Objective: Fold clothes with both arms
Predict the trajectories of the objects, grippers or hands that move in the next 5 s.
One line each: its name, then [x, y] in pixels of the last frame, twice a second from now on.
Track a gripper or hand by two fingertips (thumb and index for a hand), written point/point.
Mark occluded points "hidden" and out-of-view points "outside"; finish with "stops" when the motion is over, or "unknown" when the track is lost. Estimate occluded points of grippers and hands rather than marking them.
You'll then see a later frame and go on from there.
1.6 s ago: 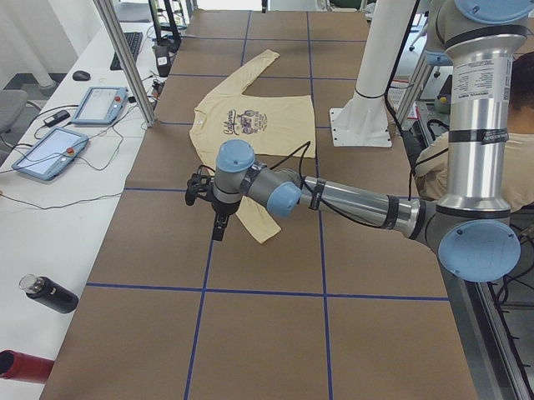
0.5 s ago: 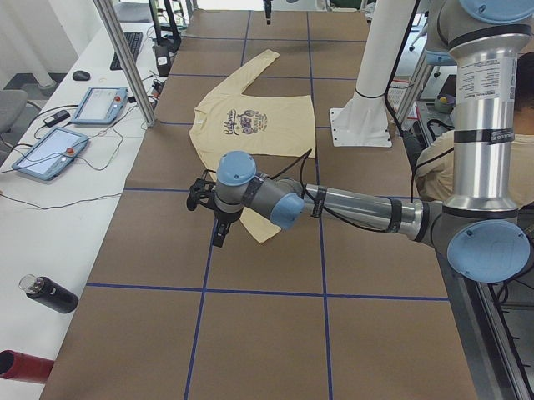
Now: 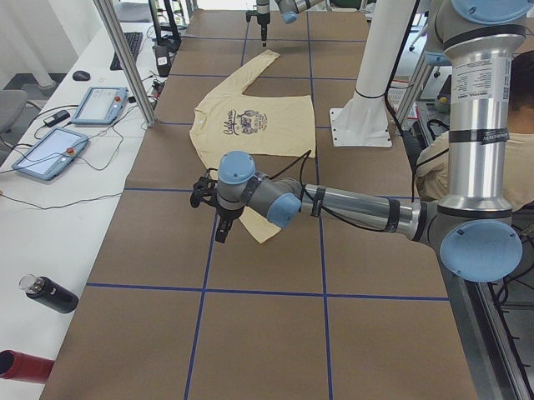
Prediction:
robot's right gripper: [265, 46]/[266, 40] [266, 51]/[267, 44] [267, 52]/[268, 46] [268, 53]/[269, 48] [268, 51]/[268, 51] [263, 48]/[263, 48] [238, 58]/[238, 58] [216, 85]/[216, 85] [213, 99]/[213, 99] [213, 110]/[213, 110] [213, 118]/[213, 118]

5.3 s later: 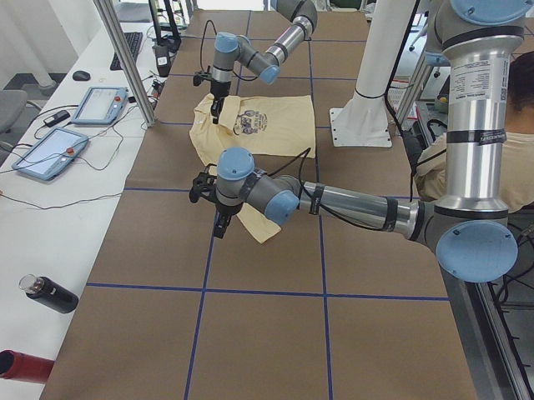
robot's left gripper: [221, 233]/[231, 209] [219, 224]/[230, 201] [217, 212]/[229, 190] [233, 199]/[243, 177] [241, 213]/[251, 193] [246, 238]/[255, 220] [251, 243]/[259, 227] [258, 243]/[264, 231] [260, 245]/[265, 233] [261, 242]/[264, 236] [261, 225]/[261, 225]
robot's right gripper: [215, 124]/[215, 124] [220, 129]/[220, 129] [220, 134]/[222, 132] [211, 131]/[220, 124] [217, 113]/[226, 107] [232, 84]/[240, 79] [238, 69]/[245, 66] [238, 69]/[245, 65] [238, 70]/[245, 67] stops

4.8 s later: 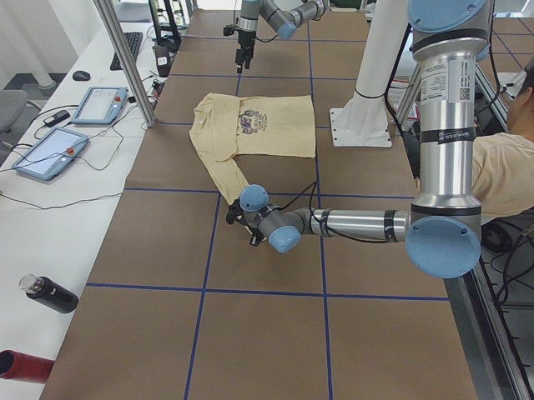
yellow long-sleeve printed shirt: [249, 138] [249, 134] [249, 130] [250, 127] stops
person's left hand: outside outside [434, 151]/[428, 153] [434, 151]/[428, 153] [433, 151]/[427, 152] [427, 149]/[423, 143] [473, 125]/[475, 110] [519, 101]/[527, 77] [525, 98]/[532, 73] [519, 93]/[527, 72] [506, 84]/[515, 68]
robot's left gripper: [262, 237]/[262, 237] [256, 184]/[256, 184] [246, 116]/[246, 116] [232, 81]/[232, 80] [233, 74]/[233, 73] [237, 76]/[237, 73] [243, 76]/[242, 61] [249, 90]/[249, 73] [242, 102]/[244, 85] stops
robot's right gripper: [240, 74]/[247, 70] [242, 70]/[249, 65] [242, 57]/[248, 52] [247, 41]/[251, 34] [249, 37]/[252, 29] [249, 37]/[252, 29] [251, 42]/[256, 35] [265, 65]/[273, 63] [292, 87]/[300, 84] [302, 93]/[310, 90] [303, 95]/[311, 91]

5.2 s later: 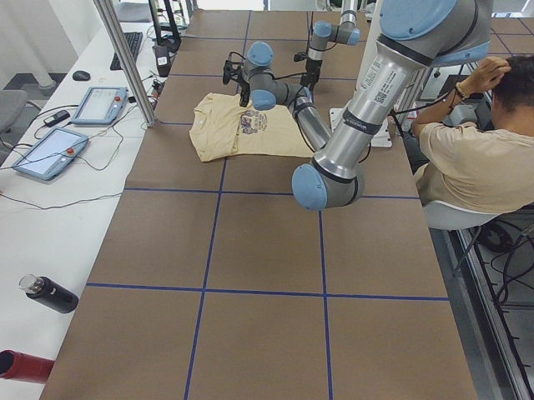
person's left hand: [501, 80]/[510, 67] [504, 90]/[515, 80] [499, 89]/[509, 79] [498, 91]/[508, 80] [499, 94]/[509, 83] [503, 101]/[514, 89] [514, 112]/[529, 102] [503, 88]/[516, 76] [506, 83]/[515, 69] [523, 99]/[529, 84] [527, 106]/[532, 91]
robot's left gripper: [241, 104]/[244, 87] [242, 105]/[244, 88] [242, 105]/[244, 88] [242, 105]/[244, 88] [242, 105]/[244, 88] [242, 106]/[244, 89] [242, 106]/[244, 89] [242, 107]/[245, 90] [242, 108]/[245, 91] [242, 107]/[245, 90] [257, 132]/[255, 115]

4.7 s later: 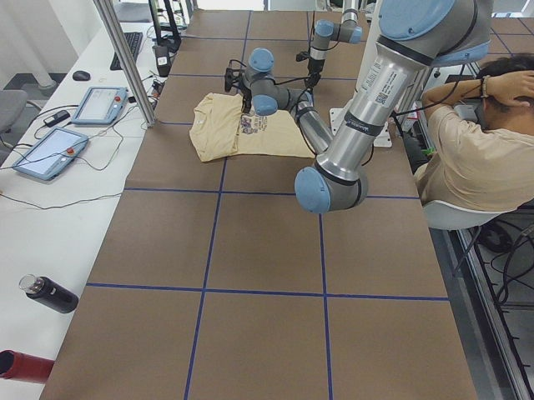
person's left hand: [528, 104]/[532, 88] [526, 107]/[532, 92] [525, 110]/[532, 96] [525, 114]/[532, 101] [530, 119]/[532, 106] [530, 120]/[532, 108] [530, 122]/[532, 111] [526, 124]/[532, 112] [517, 125]/[529, 113] [507, 121]/[516, 112] [497, 118]/[502, 111]
robot's left gripper: [243, 110]/[245, 93] [265, 142]/[262, 126] [293, 158]/[289, 145] [308, 159]/[304, 149] [314, 160]/[311, 151] [314, 160]/[311, 153] [314, 159]/[312, 154] [313, 155]/[313, 155] [318, 146]/[318, 146] [324, 133]/[324, 133] [309, 123]/[309, 123]
robot's right gripper: [309, 95]/[309, 95] [309, 94]/[309, 94] [309, 93]/[309, 93] [309, 93]/[309, 93] [309, 93]/[309, 93] [309, 93]/[309, 93] [309, 93]/[309, 93] [309, 94]/[309, 94] [310, 90]/[310, 90] [317, 81]/[317, 81] [302, 77]/[302, 77]

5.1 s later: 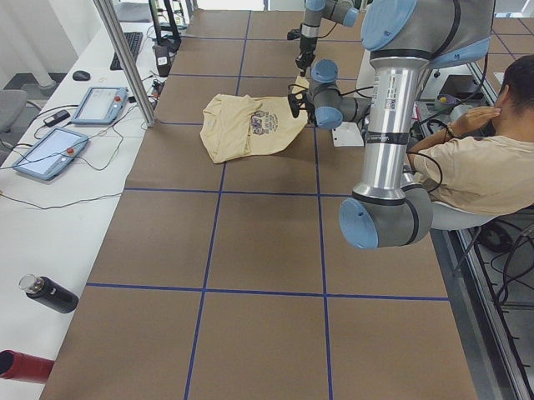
yellow long-sleeve printed shirt: [255, 123] [247, 124] [239, 125] [235, 125] stops
person's left hand: [496, 118]/[501, 111] [486, 119]/[491, 111] [477, 120]/[482, 112] [473, 121]/[478, 112] [474, 122]/[479, 113] [474, 122]/[479, 114] outside outside outside outside outside
robot's left gripper: [304, 123]/[304, 122] [259, 127]/[259, 127] [235, 129]/[235, 129] [218, 133]/[218, 133] [210, 141]/[210, 141] [203, 147]/[203, 147] [202, 151]/[202, 151] [202, 153]/[202, 153] [203, 153]/[202, 153] stops
robot's right gripper: [298, 77]/[298, 77] [263, 74]/[263, 74] [245, 77]/[245, 77] [232, 80]/[232, 80] [226, 89]/[226, 88] [222, 93]/[222, 93] [220, 95]/[220, 95] [219, 96]/[220, 96] stops

